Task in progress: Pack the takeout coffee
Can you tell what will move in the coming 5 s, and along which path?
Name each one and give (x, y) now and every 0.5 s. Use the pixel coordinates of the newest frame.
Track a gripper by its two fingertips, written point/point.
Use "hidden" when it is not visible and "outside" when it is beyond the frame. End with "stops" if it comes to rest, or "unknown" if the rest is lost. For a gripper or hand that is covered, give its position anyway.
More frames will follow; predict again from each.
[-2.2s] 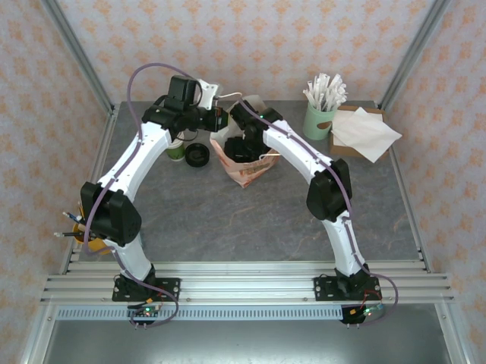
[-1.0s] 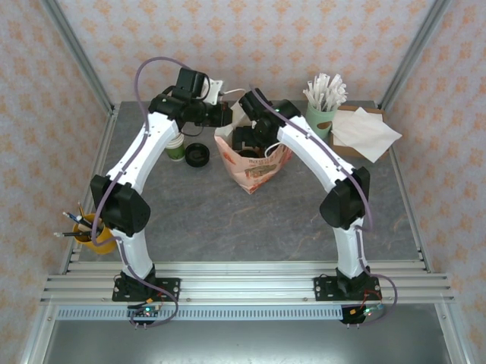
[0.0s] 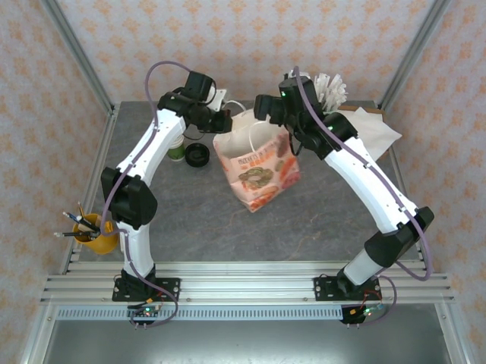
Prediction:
pink printed paper bag: (257, 158) (245, 148) (245, 150) (243, 148) (245, 145) (254, 149) (265, 155) (275, 158) (276, 158) (273, 153) (261, 146)
robot's left gripper: (229, 128)/(230, 128) (229, 124)/(230, 124) (230, 124)/(230, 124) (229, 126)/(230, 126) (226, 122)/(227, 122) (222, 119)/(233, 121) (202, 108)/(222, 120) (247, 126)/(261, 137) (260, 129)/(264, 133) (259, 125)/(259, 126) (246, 121)/(246, 121)
robot's right gripper: (263, 103)/(295, 106) (244, 108)/(273, 108) (233, 93)/(263, 91) (235, 79)/(266, 76) (247, 110)/(275, 110) (251, 107)/(276, 113) (259, 114)/(286, 125) (266, 129)/(294, 141) (274, 142)/(303, 156) (268, 156)/(297, 171) (263, 158)/(289, 172)

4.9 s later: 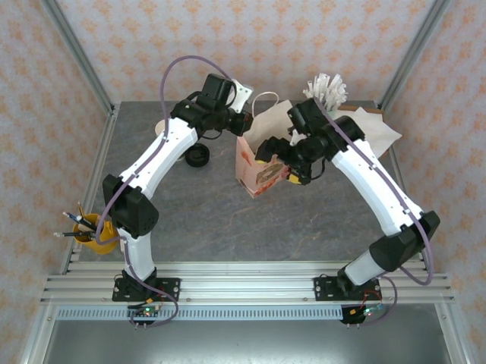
pink printed paper bag: (266, 148) (241, 141) (246, 138) (251, 134) (256, 130) stops
paper-wrapped straw: (325, 102) (325, 102) (325, 102) (325, 102) (325, 102) (325, 102) (325, 102) (327, 93) (323, 119) (320, 139) (319, 144)
robot's left gripper: (250, 122)/(250, 122) (224, 118)/(224, 118) (242, 110)/(242, 111) (230, 108)/(248, 115) (224, 98)/(245, 105) (224, 93)/(246, 101) (233, 93)/(252, 101) (231, 85)/(253, 93) stops
robot's right gripper: (260, 163)/(286, 177) (327, 106)/(348, 127) (328, 93)/(338, 100) (332, 90)/(339, 95) (327, 94)/(331, 97) (329, 94)/(334, 97) (332, 94)/(333, 94) (346, 76)/(346, 76) (337, 91)/(338, 91) (337, 93)/(337, 93) (328, 92)/(339, 96)

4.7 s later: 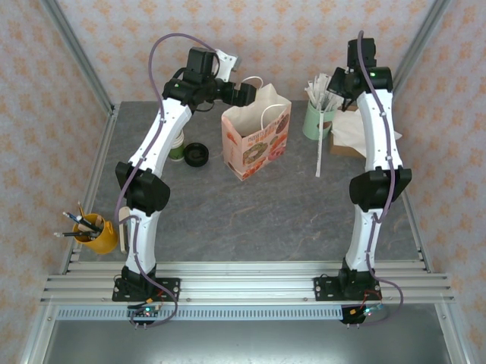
paper-wrapped straw: (320, 143) (319, 144) (319, 145) (318, 134) (309, 118) (290, 119) (272, 121) (264, 121) stops
robot's left gripper: (232, 86)/(254, 92) (229, 86)/(252, 92) (220, 85)/(245, 90) (222, 74)/(246, 78) (222, 73)/(247, 76) (217, 79)/(243, 81) (214, 77)/(241, 78) (194, 81)/(222, 77) (169, 81)/(199, 71) (168, 73)/(198, 63) (168, 77)/(198, 67)
robot's right gripper: (339, 88)/(340, 88) (324, 103)/(344, 109) (307, 135)/(328, 138) (320, 136)/(320, 136) (310, 47)/(310, 47) (268, 72)/(271, 72) (266, 78)/(284, 74) (367, 113)/(384, 137) (364, 143)/(366, 168) (368, 139)/(366, 160) (368, 146)/(369, 151)

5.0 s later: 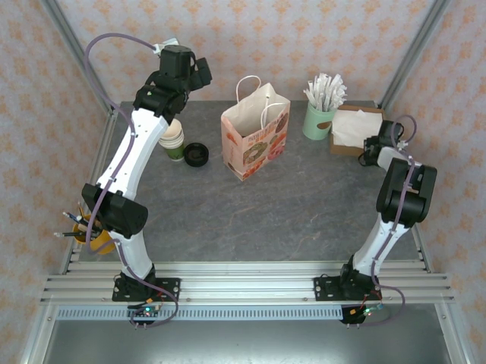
white paper napkin: (359, 129) (358, 127) (363, 121) (366, 101) (328, 82) (276, 64) (241, 83) (237, 81) (239, 80) (244, 80) (248, 85)
robot's left gripper: (168, 77)/(198, 66) (168, 83)/(198, 73) (174, 76)/(204, 68) (193, 53)/(223, 54) (234, 49)/(254, 62) (241, 48)/(252, 74) (229, 59)/(234, 88) (233, 75)/(234, 81) (244, 77)/(245, 78) (238, 77)/(239, 78) (246, 79)/(246, 79)
robot's right gripper: (369, 146)/(369, 151) (370, 145)/(370, 145) (372, 121)/(372, 122) (372, 95)/(372, 95) (338, 67)/(338, 68) (281, 46)/(281, 46) (241, 67)/(241, 67) (234, 68)/(234, 68) (262, 63)/(289, 57) (298, 63)/(319, 76) (275, 77)/(294, 89)

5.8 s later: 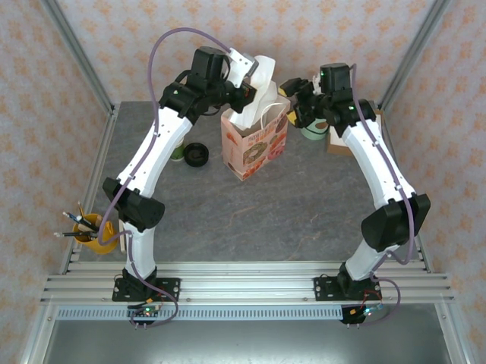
pink printed paper bag: (255, 130) (255, 131) (255, 132) (255, 132) (255, 132) (255, 133) (254, 133) (253, 135) (253, 135) (253, 135) (239, 129)
paper-wrapped straw: hidden hidden hidden hidden (266, 124) (266, 124) (266, 124) (264, 125) (264, 126) (264, 126) (244, 118)
white paper napkin: (255, 94) (257, 104) (259, 111) (260, 107) (264, 114) (266, 121) (265, 122) (263, 129) (260, 133) (260, 134) (245, 132)
robot's left gripper: (254, 91)/(254, 91) (260, 99)/(260, 100) (254, 104)/(254, 104) (261, 103)/(262, 103) (265, 115)/(265, 115) (261, 126)/(261, 126) (259, 133)/(260, 135) (252, 128)/(260, 137) (230, 106)/(241, 118) (237, 90)/(248, 98) (234, 94)/(235, 94)
robot's right gripper: (280, 92)/(287, 112) (275, 102)/(277, 108) (276, 105)/(276, 105) (275, 106)/(275, 106) (275, 106)/(275, 106) (275, 106)/(275, 106) (274, 106)/(274, 106) (275, 107)/(275, 107) (275, 108)/(275, 108) (270, 108)/(270, 108) (263, 112)/(263, 112)

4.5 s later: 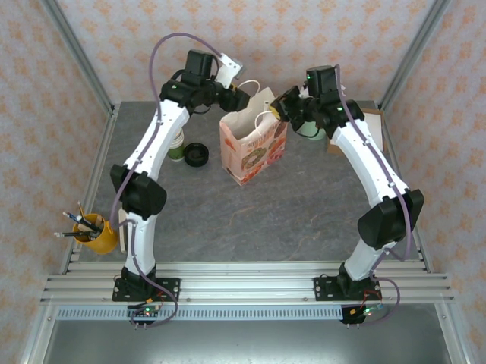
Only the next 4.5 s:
pink printed paper bag: (253, 135) (239, 129) (240, 140) (242, 155) (245, 167) (248, 164) stops
coffee cup with black lid: hidden (231, 143) hidden hidden hidden (232, 172) stops
paper-wrapped straw: (264, 126) (244, 118) hidden hidden hidden (272, 165) (268, 158) (266, 154) stops
white paper napkin: (260, 134) (245, 132) hidden hidden hidden (267, 166) (266, 161) stops
robot's left gripper: (237, 90)/(248, 98) (235, 94)/(235, 94) (234, 94)/(235, 94) (244, 120)/(245, 120) (258, 124)/(258, 125) (251, 120)/(252, 120) (243, 115)/(247, 117) (200, 100)/(219, 106) (142, 137)/(172, 137) (133, 170)/(160, 166)
robot's right gripper: (271, 108)/(271, 108) (263, 112)/(263, 112) (235, 126)/(235, 126) (245, 148)/(245, 148) (249, 145)/(253, 148) (299, 137)/(316, 155) (298, 143)/(319, 161) (312, 132)/(335, 152) (347, 146)/(371, 164) (338, 167)/(361, 179)

